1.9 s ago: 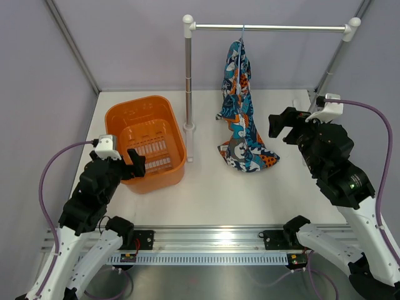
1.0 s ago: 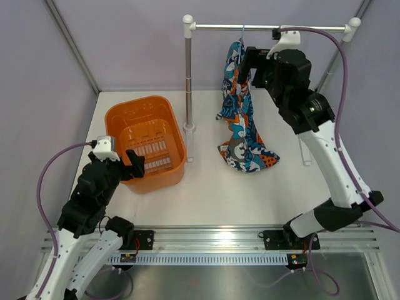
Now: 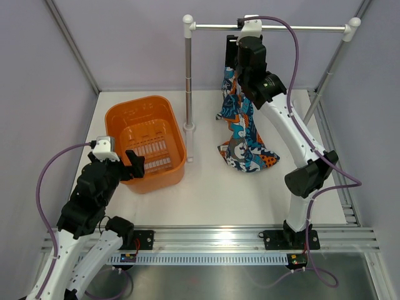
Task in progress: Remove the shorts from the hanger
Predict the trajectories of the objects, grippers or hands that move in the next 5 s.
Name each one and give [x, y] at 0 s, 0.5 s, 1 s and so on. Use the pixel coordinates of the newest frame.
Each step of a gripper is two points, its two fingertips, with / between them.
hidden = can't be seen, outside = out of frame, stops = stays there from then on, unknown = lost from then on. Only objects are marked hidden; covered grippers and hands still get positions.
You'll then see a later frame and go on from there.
colorful patterned shorts: [243, 114] [243, 114] [243, 114] [243, 114] [244, 114] [249, 136] [260, 162] [262, 172] stops
light blue wire hanger: [241, 77] [241, 77] [241, 77] [242, 77] [248, 74] [257, 95] [268, 125] [272, 137] [273, 139] [276, 139] [276, 141]
robot's left gripper: [119, 158]/[143, 157] [119, 158]/[143, 157] [120, 158]/[143, 157] [120, 158]/[143, 157] [120, 158]/[144, 157] [121, 158]/[145, 157] [158, 142]/[180, 147] [215, 118]/[240, 123] [238, 119]/[263, 123] [248, 118]/[250, 118] [243, 112]/[243, 112]
robot's right gripper: [231, 51]/[247, 51] [233, 49]/[246, 49] [231, 52]/[244, 52] [240, 51]/[240, 51] [247, 47]/[247, 47] [251, 66]/[252, 66] [259, 100]/[259, 100] [261, 112]/[261, 112] [263, 111]/[263, 111] [267, 113]/[267, 113] [269, 118]/[270, 118]

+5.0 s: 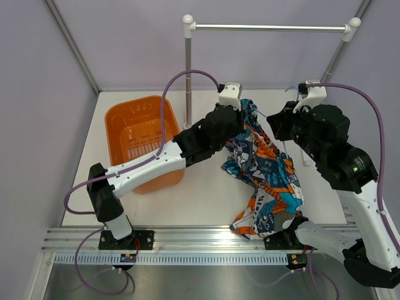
colorful patterned shorts: [264, 173] [269, 178] [269, 182] [268, 184] [263, 190] [257, 199] [254, 202] [240, 210] [191, 123] [154, 95] [144, 105]
light blue wire hanger: [276, 141] [276, 143] [278, 144] [278, 139] [275, 130] [269, 118] [272, 105] [279, 102] [281, 111] [279, 116] [278, 116]
robot's left gripper: [243, 112]/[243, 112] [236, 105]/[236, 105] [237, 112]/[237, 112] [241, 121]/[241, 121] [245, 156]/[245, 156] [236, 204]/[236, 204] [227, 210]/[227, 210] [221, 179]/[221, 179] [186, 51]/[186, 51] [101, 9]/[101, 9] [92, 21]/[92, 21]
robot's right gripper: [269, 118]/[270, 118] [272, 122]/[272, 122] [277, 122]/[277, 122] [277, 116]/[277, 116] [272, 104]/[273, 104] [268, 91]/[269, 91] [272, 72]/[273, 72] [283, 65]/[283, 65] [284, 78]/[284, 78] [279, 86]/[279, 86] [278, 86]/[278, 86]

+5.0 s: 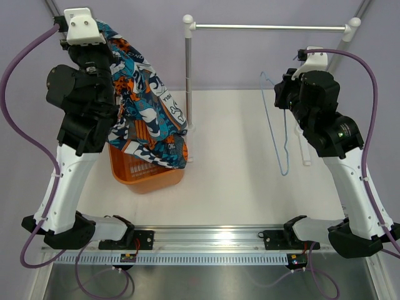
colorful patterned shorts: [144, 106] [132, 113] [125, 124] [149, 133] [150, 141] [149, 144] stops
light blue wire hanger: [278, 116] [278, 117] [277, 118] [276, 119] [274, 121] [267, 113] [262, 89] [254, 77] [249, 69] [244, 70] [240, 72]
robot's left gripper: [91, 21]/[91, 21] [46, 11]/[46, 11] [123, 42]/[123, 42] [143, 86]/[143, 86] [131, 130]/[147, 121] [129, 125]/[149, 115] [127, 127]/[149, 124] [128, 137]/[150, 136] [128, 138]/[150, 137] stops
robot's right gripper: [278, 86]/[278, 86] [276, 88]/[277, 88] [275, 89]/[276, 89] [274, 90]/[275, 90] [267, 92]/[268, 92] [251, 90]/[252, 90] [249, 63]/[250, 63] [243, 54]/[243, 54] [241, 46]/[241, 46] [236, 47]/[237, 47] [230, 50]/[231, 50]

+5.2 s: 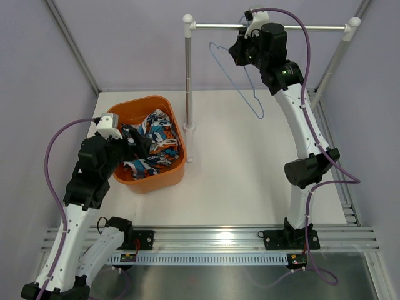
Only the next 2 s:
robot's right gripper: [230, 51]/[231, 50] [229, 54]/[231, 54] [226, 56]/[233, 55] [234, 59]/[256, 56] [273, 105]/[299, 108]

